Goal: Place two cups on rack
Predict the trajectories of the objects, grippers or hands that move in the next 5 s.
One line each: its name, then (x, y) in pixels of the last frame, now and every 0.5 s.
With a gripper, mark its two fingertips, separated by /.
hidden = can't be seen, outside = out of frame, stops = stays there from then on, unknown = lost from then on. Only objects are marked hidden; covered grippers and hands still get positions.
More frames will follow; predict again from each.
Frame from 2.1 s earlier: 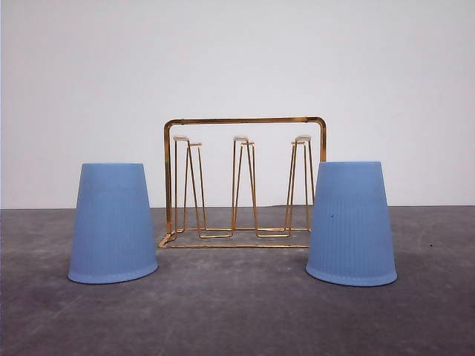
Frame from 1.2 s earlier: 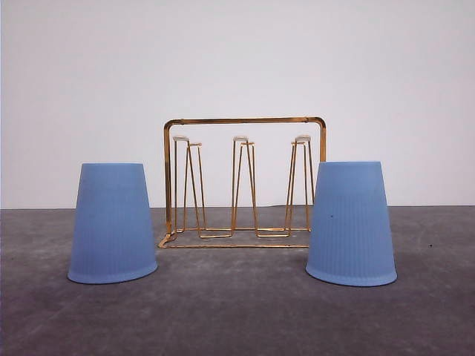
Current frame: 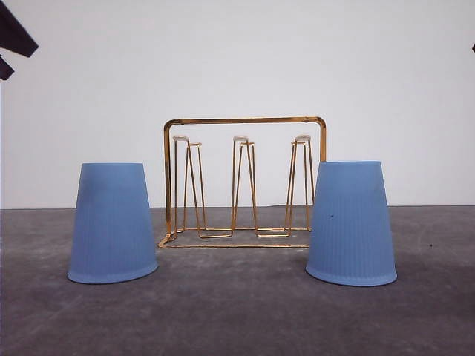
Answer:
blue ribbed cup: (113, 223) (113, 223) (113, 223) (119, 170) (127, 112) (145, 84) (167, 135) (176, 173) stops
blue ribbed cup: (351, 224) (351, 224) (351, 224) (351, 224) (351, 224) (351, 224) (351, 224) (351, 224) (351, 224) (351, 224) (355, 202)
robot's left gripper: (18, 72)/(36, 53) (95, 125)/(127, 112) (114, 220)/(145, 217) (115, 197)/(135, 191) (122, 99)/(144, 89) (147, 81)/(169, 73) (170, 154)/(193, 148) (154, 172)/(183, 162) (69, 135)/(100, 117) outside/(19, 129) outside/(21, 128)
robot's right gripper: (471, 52)/outside (470, 51)/outside (470, 51)/outside (470, 51)/outside (470, 51)/outside (470, 51)/outside (470, 51)/outside (470, 51)/outside (444, 60)/outside (346, 135)/(381, 150) (326, 232)/(351, 237)

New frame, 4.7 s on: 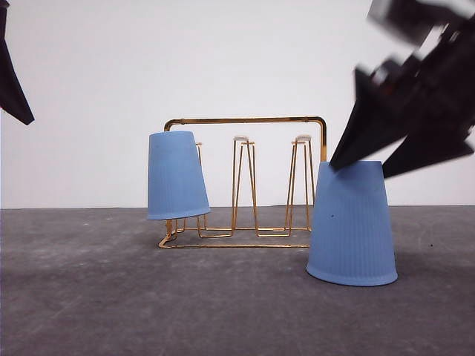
blue ribbed cup: (351, 224) (358, 183) (354, 126) (330, 70) (306, 139) (303, 175) stops
robot's left gripper: outside/(20, 129) outside/(21, 128) outside/(22, 128) outside/(26, 124) outside/(27, 124) outside/(27, 124) outside/(26, 124) outside/(19, 152) (4, 162)/(4, 162) (4, 161)/(4, 161) outside
robot's right gripper: (335, 161)/(371, 173) (329, 230)/(348, 234) (344, 137)/(365, 145) (307, 67)/(325, 73) (285, 154)/(303, 157) (284, 186)/(321, 192) (322, 110)/(359, 122) (370, 123)/(412, 142) (396, 146)/(398, 147) stops

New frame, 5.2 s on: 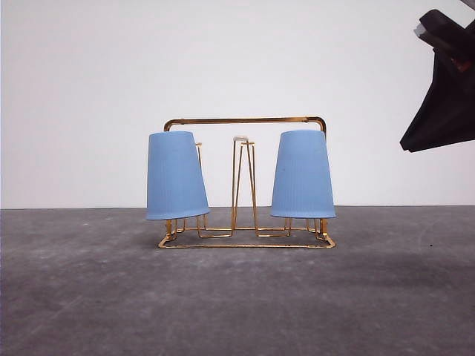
robot's right gripper: (396, 146)/(398, 147) (396, 146)/(398, 147) (396, 146)/(398, 147) outside outside stops

